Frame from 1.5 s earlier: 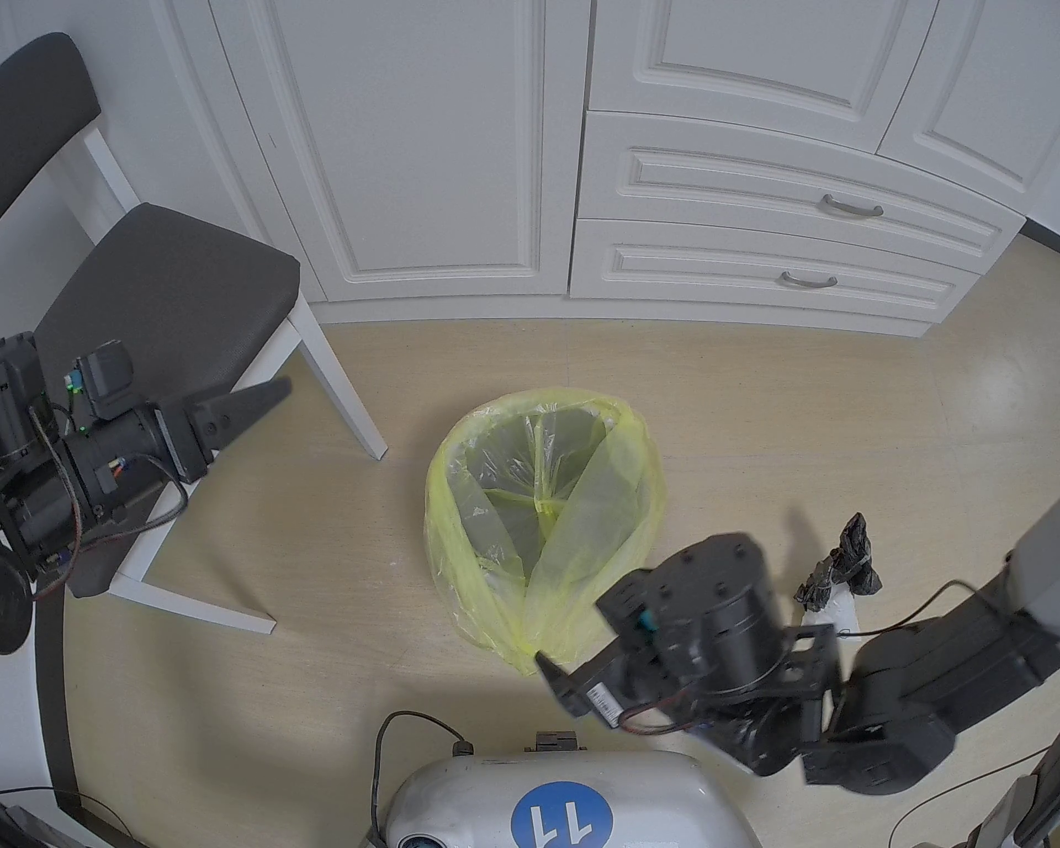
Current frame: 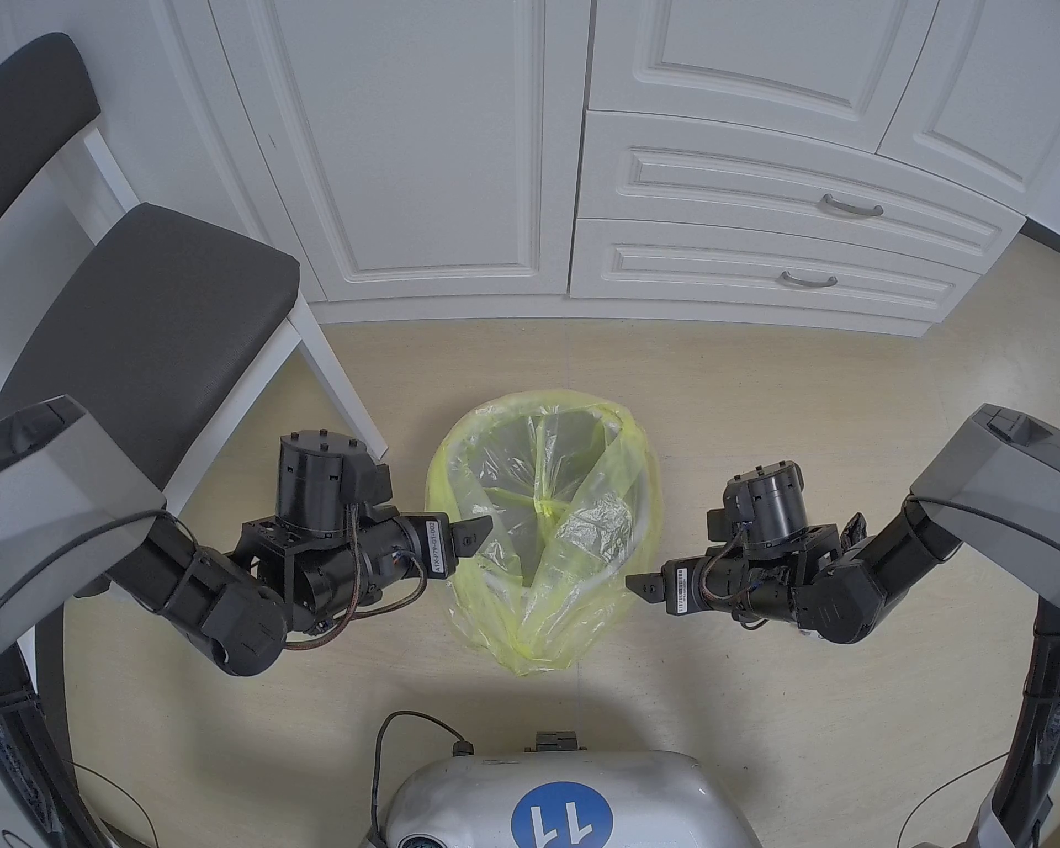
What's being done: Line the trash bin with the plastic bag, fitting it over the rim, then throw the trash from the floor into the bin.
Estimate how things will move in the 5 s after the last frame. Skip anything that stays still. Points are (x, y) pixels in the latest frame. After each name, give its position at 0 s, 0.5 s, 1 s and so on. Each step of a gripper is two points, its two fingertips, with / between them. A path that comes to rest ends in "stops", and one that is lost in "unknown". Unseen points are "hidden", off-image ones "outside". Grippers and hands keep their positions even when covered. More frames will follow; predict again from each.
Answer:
robot's left gripper: (403, 522)/(487, 522) (410, 540)/(495, 544) (402, 531)/(487, 534) (355, 514)/(437, 519) (334, 519)/(397, 531) (372, 553)/(427, 573) (374, 536)/(427, 524) (371, 543)/(426, 523) (358, 543)/(413, 534) (357, 515)/(412, 515) (378, 531)/(434, 532)
robot's right gripper: (632, 585)/(705, 573) (626, 602)/(696, 593) (634, 612)/(701, 606) (598, 654)/(669, 638) (597, 675)/(671, 650) (605, 676)/(678, 649) (607, 667)/(680, 642) stops

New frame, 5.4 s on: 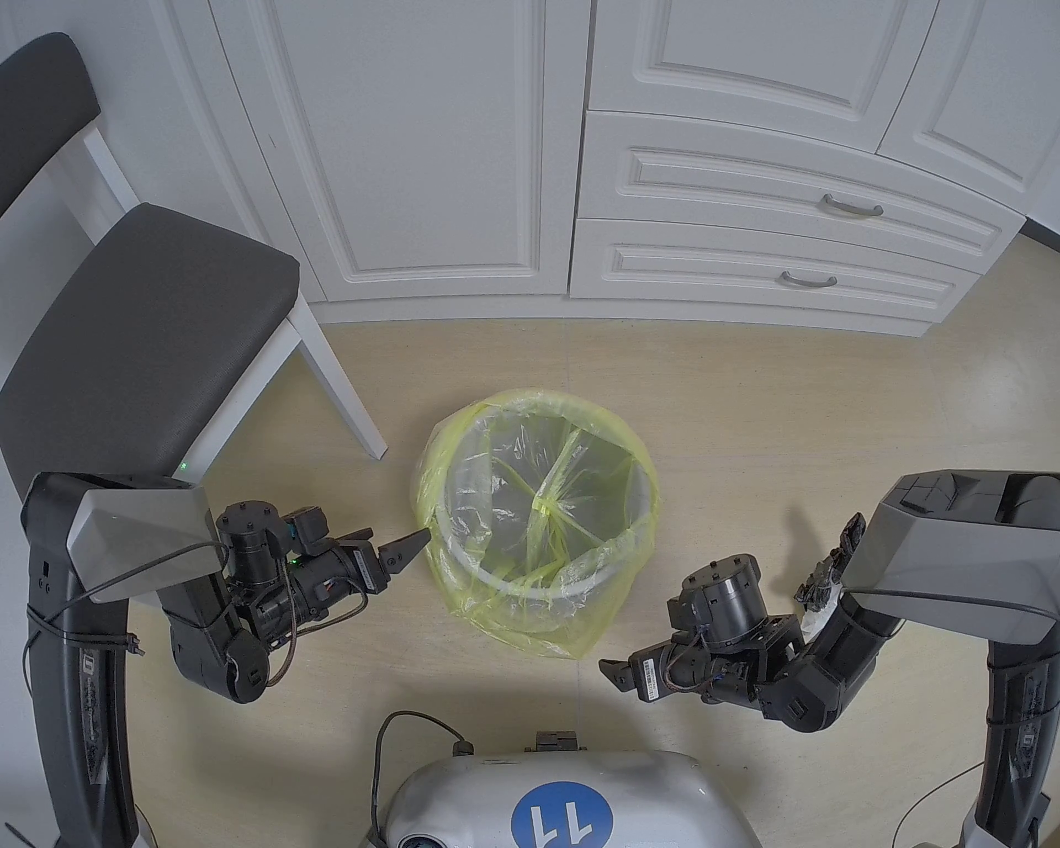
yellow plastic bag: (538, 522) (537, 513) (537, 508) (537, 508) (537, 507) (537, 507) (537, 508) (533, 510) (528, 524) (523, 538) (523, 538)
white trash bin: (545, 510) (545, 510) (545, 510) (545, 510) (545, 510) (545, 510) (545, 510) (543, 510) (536, 529) (528, 548) (528, 548)
robot's left gripper: (372, 534)/(427, 533) (360, 523)/(412, 511) (368, 500)/(420, 477) (380, 525)/(435, 500) (363, 503)/(420, 476) (359, 497)/(418, 470) (357, 498)/(418, 477) (353, 489)/(415, 468) (348, 480)/(411, 458) (348, 470)/(414, 451) (350, 480)/(420, 462)
robot's right gripper: (606, 668)/(680, 640) (607, 665)/(680, 638) (606, 666)/(679, 638) (606, 668)/(679, 640) (610, 668)/(684, 637) (665, 639)/(736, 596) (692, 513)/(764, 497) (646, 508)/(716, 503) (595, 583)/(672, 562) (564, 686)/(640, 639) (556, 600)/(640, 549)

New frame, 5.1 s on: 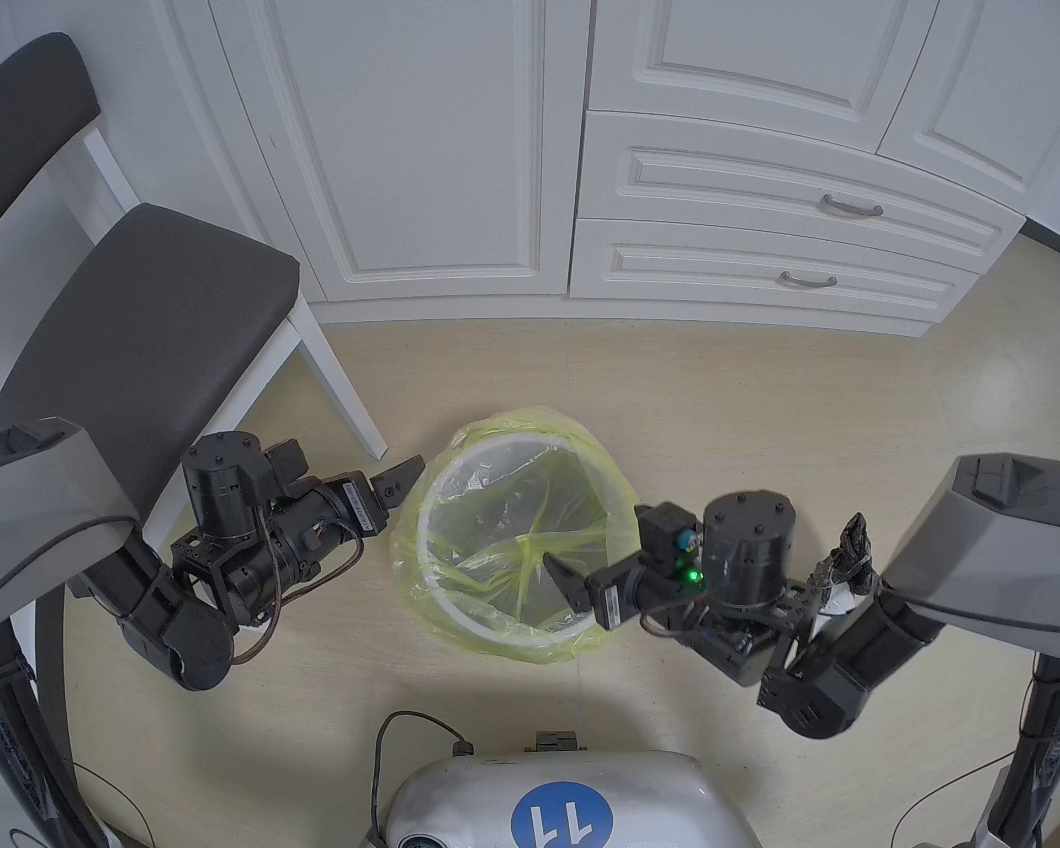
robot's left gripper: (348, 479)/(418, 462) (353, 488)/(424, 474) (357, 494)/(429, 483) (364, 517)/(436, 509) (369, 522)/(442, 517) (372, 523)/(445, 518) (372, 523)/(446, 519) (374, 527)/(447, 522) (376, 533)/(449, 528) (358, 527)/(430, 524) (353, 544)/(420, 540)
robot's right gripper: (551, 564)/(636, 518) (554, 502)/(637, 478) (567, 494)/(652, 470) (579, 492)/(665, 461) (576, 507)/(660, 474) (620, 519)/(701, 479) (668, 500)/(746, 457) (676, 502)/(746, 462) (655, 531)/(720, 491) (661, 542)/(724, 505) (658, 520)/(728, 490)

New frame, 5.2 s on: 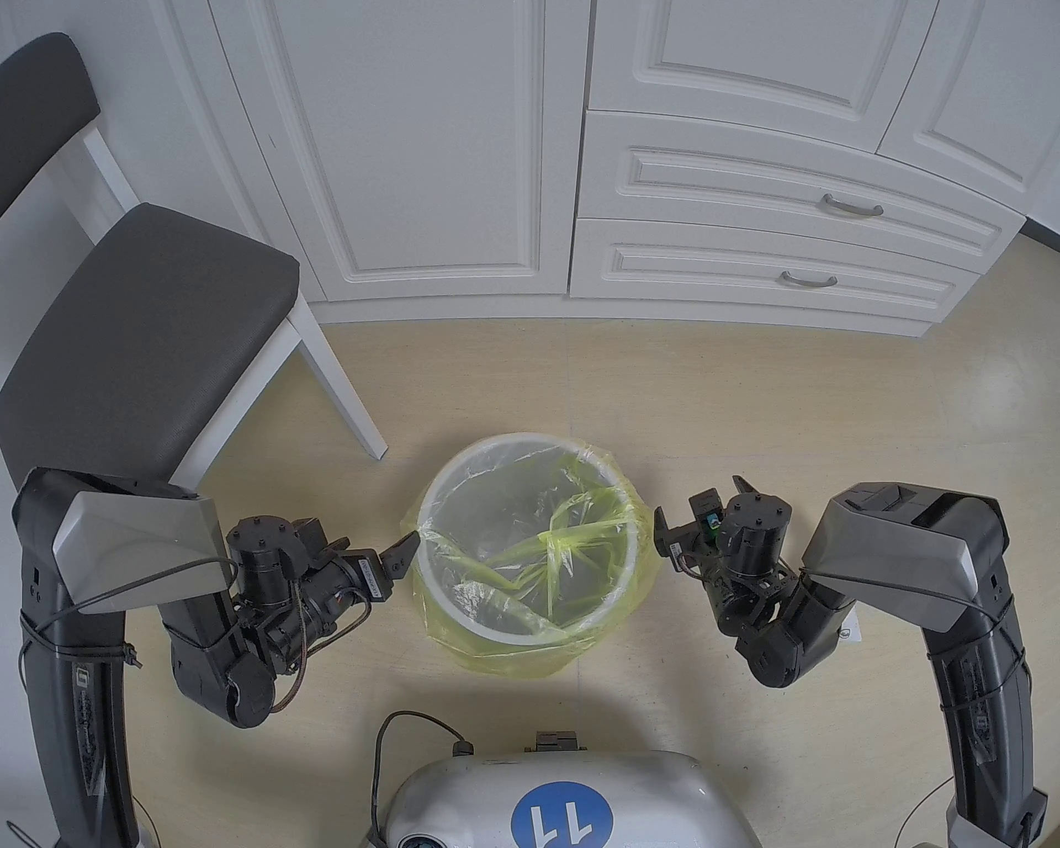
robot's left gripper: (349, 544)/(416, 538) (339, 536)/(405, 530) (339, 553)/(403, 548) (357, 569)/(420, 565) (360, 580)/(423, 577) (361, 583)/(424, 579) (357, 581)/(420, 578) (352, 578)/(415, 577) (350, 579)/(414, 578) (350, 580)/(413, 579) (344, 581)/(409, 585)
robot's right gripper: (661, 514)/(732, 484) (671, 507)/(742, 478) (671, 507)/(742, 477) (665, 509)/(737, 478) (660, 520)/(730, 490) (661, 548)/(727, 525) (660, 535)/(727, 518) (686, 485)/(753, 477) (630, 524)/(697, 525) (621, 554)/(686, 555) (631, 541)/(695, 541)

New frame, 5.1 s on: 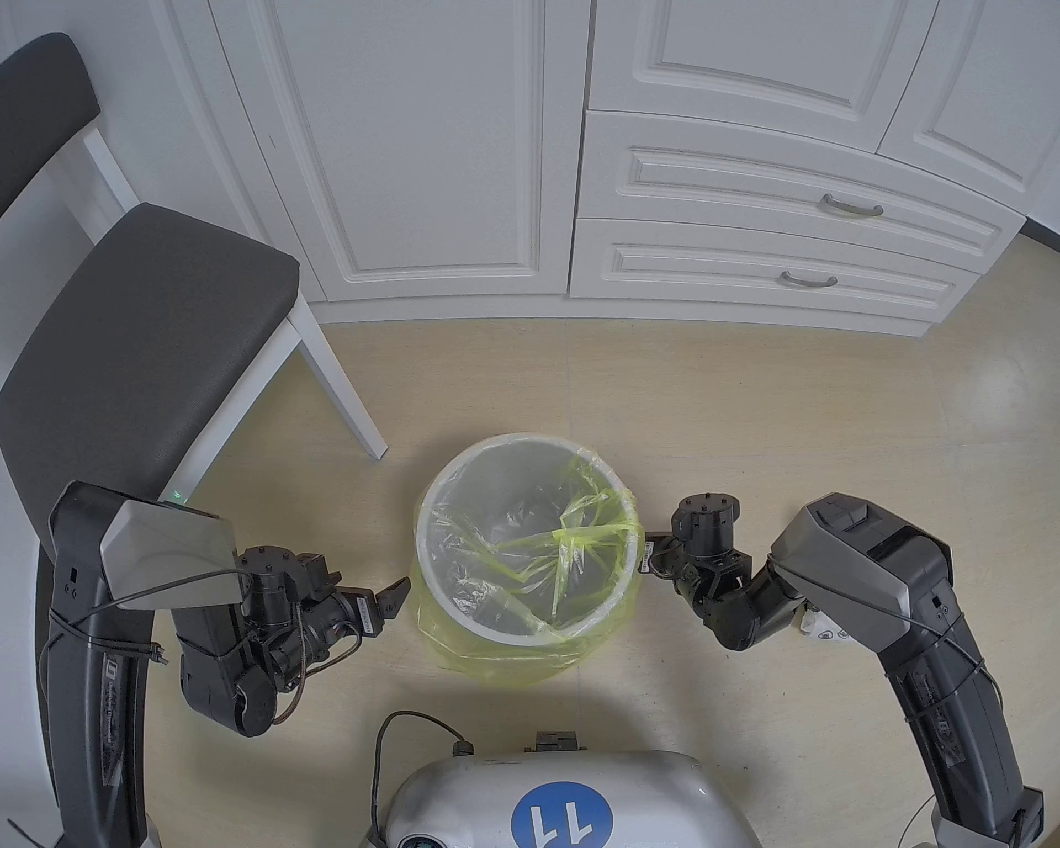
crumpled black plastic: (841, 566) (841, 566) (841, 566) (841, 566) (841, 566) (841, 566) (826, 573) (825, 571) (835, 508) (826, 414) (765, 343)
white paper scrap: (831, 614) (831, 614) (831, 614) (831, 614) (831, 614) (831, 614) (831, 613) (833, 614) (843, 560) (815, 470) (734, 398)
robot's left gripper: (341, 579)/(406, 583) (306, 553)/(378, 567) (298, 521)/(378, 541) (281, 463)/(372, 490) (252, 410)/(350, 438) (233, 393)/(333, 421) (231, 392)/(331, 419) (233, 394)/(333, 422) (229, 389)/(330, 416) (234, 385)/(337, 415) (201, 367)/(304, 397)
robot's right gripper: (628, 533)/(693, 532) (629, 529)/(694, 526) (667, 518)/(738, 499) (728, 488)/(802, 462) (803, 498)/(866, 486) (830, 540)/(877, 544) (806, 581)/(853, 587) (824, 589)/(829, 589) (834, 530)/(838, 531) (820, 436)/(826, 435) (746, 366)/(752, 364)

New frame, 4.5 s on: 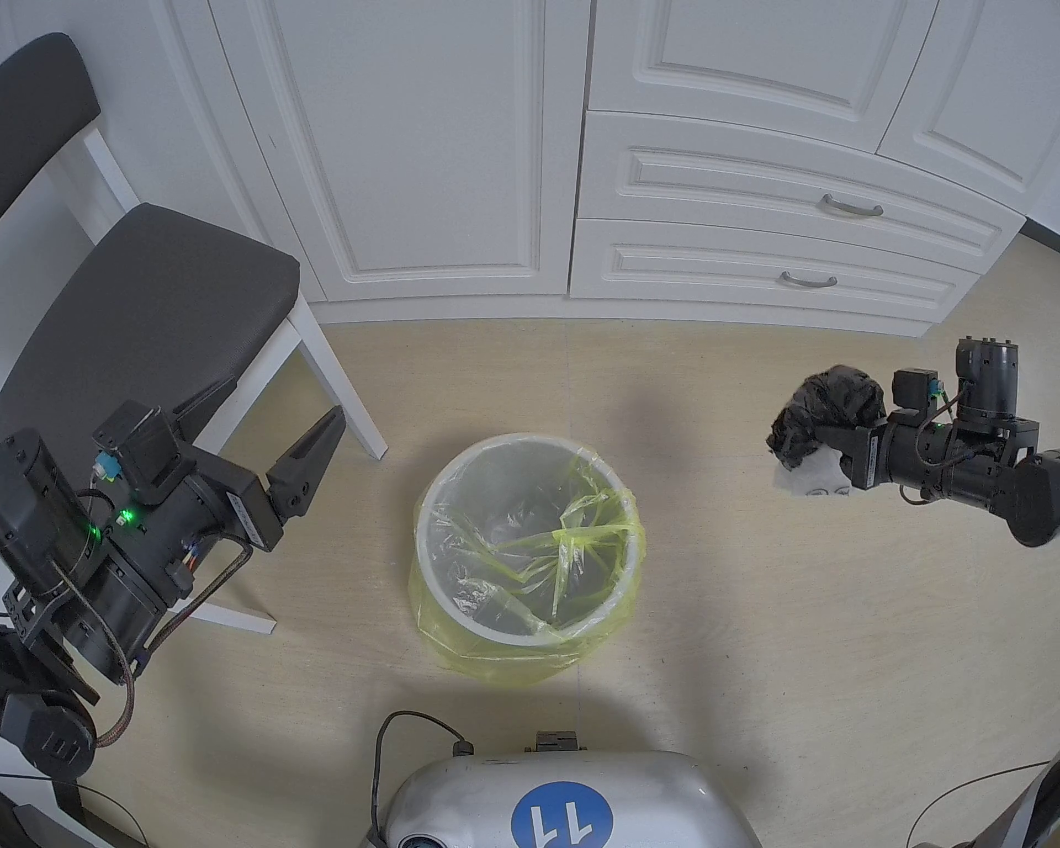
crumpled black plastic: (826, 414) (765, 343) (603, 419) (524, 467) (506, 496) (498, 516) (526, 503) (551, 486) (556, 465) (533, 479) (513, 509)
white paper scrap: (815, 470) (734, 398) (567, 466) (487, 511) (469, 538) (462, 557) (495, 543) (523, 531) (529, 513) (511, 525) (500, 551)
robot's left gripper: (234, 385)/(337, 415) (201, 367)/(304, 397) (99, 329)/(190, 342) (47, 307)/(132, 314) (45, 307)/(129, 314) (45, 308)/(130, 315) (48, 310)/(132, 318) (48, 311)/(132, 318) (54, 316)/(140, 326) (85, 332)/(173, 348) (94, 339)/(182, 358)
robot's right gripper: (820, 436)/(826, 435) (746, 366)/(752, 364) (575, 456)/(582, 454) (498, 497)/(504, 498) (499, 515)/(505, 516) (488, 525)/(494, 526) (521, 503)/(527, 504) (544, 504)/(550, 506) (548, 479)/(554, 481) (524, 507)/(530, 506) (507, 527)/(512, 526)

